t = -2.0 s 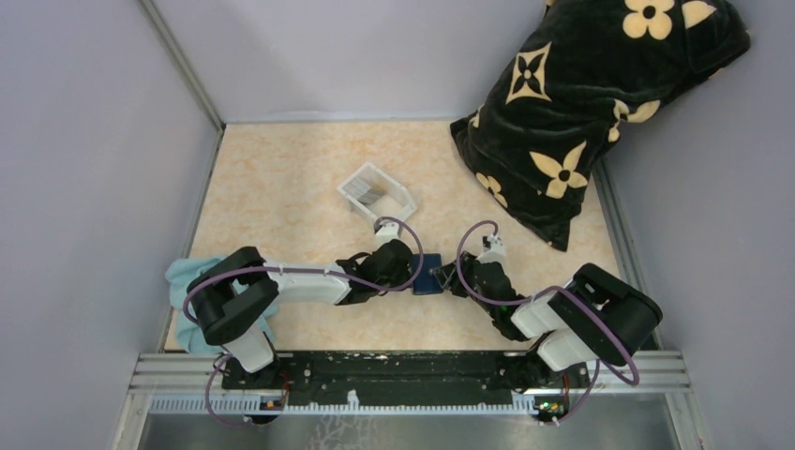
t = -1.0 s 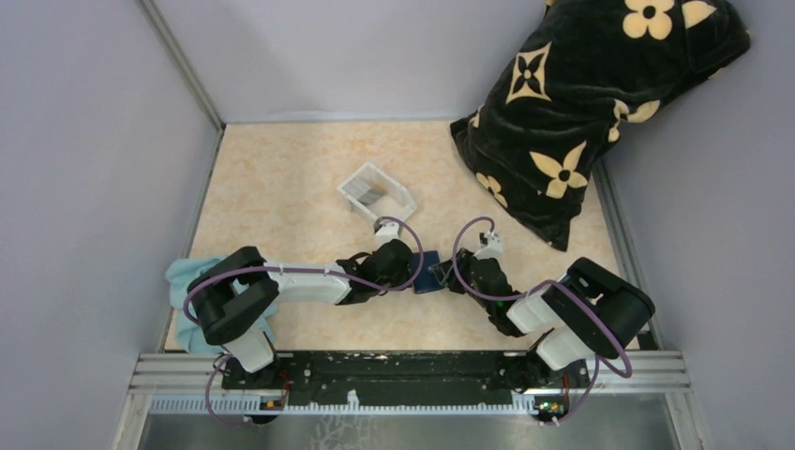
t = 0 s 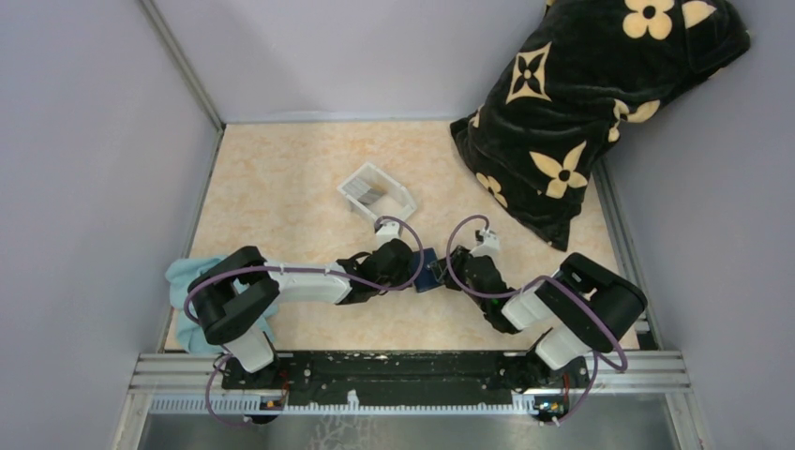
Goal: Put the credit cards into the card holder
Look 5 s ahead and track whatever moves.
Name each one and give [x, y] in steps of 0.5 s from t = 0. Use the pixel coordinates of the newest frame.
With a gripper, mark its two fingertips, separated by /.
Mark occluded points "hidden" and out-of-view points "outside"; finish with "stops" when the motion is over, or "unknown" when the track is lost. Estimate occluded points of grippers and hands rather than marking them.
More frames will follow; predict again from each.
dark blue card holder: [425, 270] [422, 268] [420, 267] [419, 268] [420, 270] [423, 273] [427, 273] [429, 276] [433, 280] stops
robot's left gripper: [411, 275]/[411, 275] [410, 274]/[410, 274] [408, 272]/[408, 272] [408, 272]/[408, 272] [408, 272]/[408, 272] [410, 271]/[410, 271] [413, 270]/[413, 270] [415, 270]/[415, 270] [418, 272]/[418, 272] [420, 280]/[420, 280] [423, 289]/[423, 289]
robot's right gripper: [432, 264]/[439, 266] [430, 264]/[437, 266] [429, 262]/[434, 263] [427, 262]/[435, 264] [428, 266]/[436, 268] [430, 269]/[439, 271] [430, 268]/[441, 271] [431, 272]/[441, 274] [436, 278]/[453, 279] stops

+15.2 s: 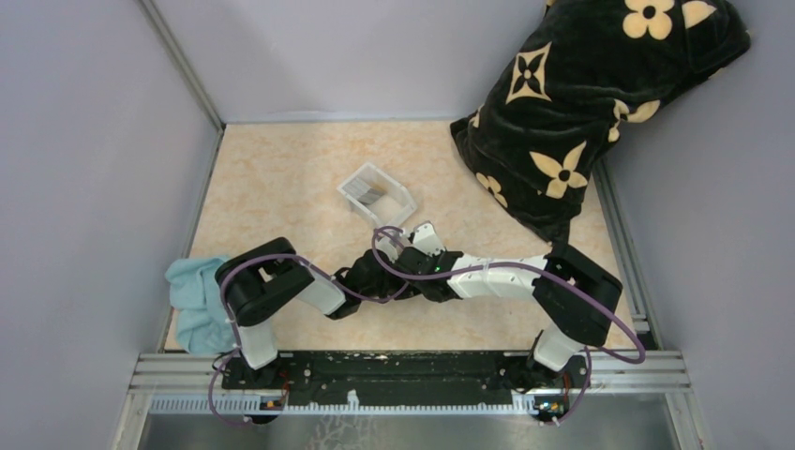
robot's right gripper: [449, 273]/[451, 272] [450, 273]/[451, 272] [449, 273]/[450, 273] [448, 274]/[448, 274] [448, 275]/[448, 275] [448, 274]/[448, 274] [448, 274]/[448, 274] [443, 272]/[444, 272] [432, 269]/[433, 268] [432, 269]/[435, 267] [406, 272]/[414, 269]

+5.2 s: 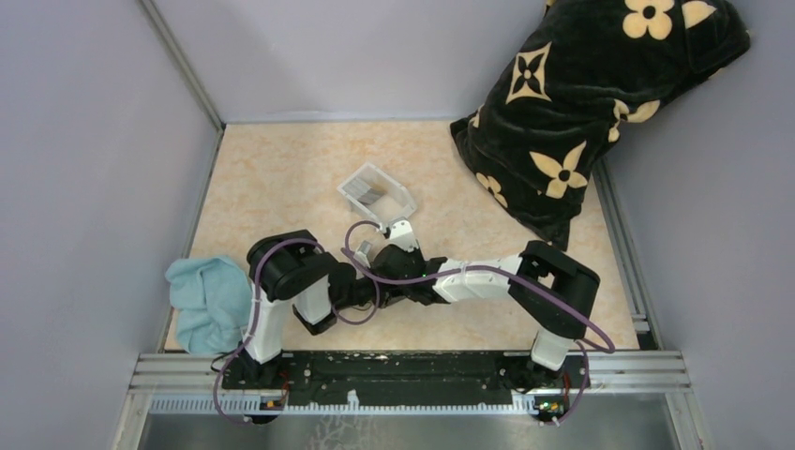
dark blue card holder: hidden hidden [412, 283] [415, 281] [419, 279] [422, 279] stops
robot's left gripper: [414, 290]/[414, 290] [410, 293]/[410, 293] [400, 291]/[400, 291] [388, 283]/[388, 283] [399, 277]/[399, 277] [404, 275]/[404, 275] [408, 275]/[408, 275] [413, 277]/[413, 277] [416, 279]/[416, 279] stops
robot's right gripper: [404, 273]/[412, 269] [397, 276]/[410, 271] [400, 289]/[413, 283] [407, 288]/[423, 281] [443, 270]/[459, 270] [436, 271]/[450, 274] [431, 274]/[442, 277] stops

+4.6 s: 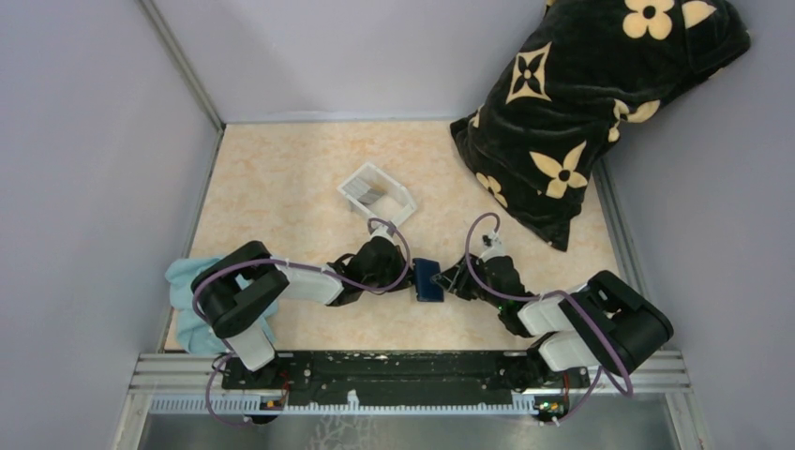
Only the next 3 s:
dark blue card holder: [429, 280] [427, 278] [424, 276] [418, 268] [411, 260] [404, 266] [397, 275]
robot's left gripper: [419, 280]/[419, 280] [420, 280]/[420, 280] [421, 280]/[421, 280] [418, 277]/[418, 277] [412, 269]/[412, 269] [406, 268]/[406, 268] [384, 289]/[389, 288]
robot's right gripper: [434, 277]/[441, 279] [433, 276]/[439, 278] [430, 275]/[435, 277] [423, 269]/[429, 271] [415, 261]/[420, 263] [409, 258]/[415, 261] [394, 271]/[400, 273]

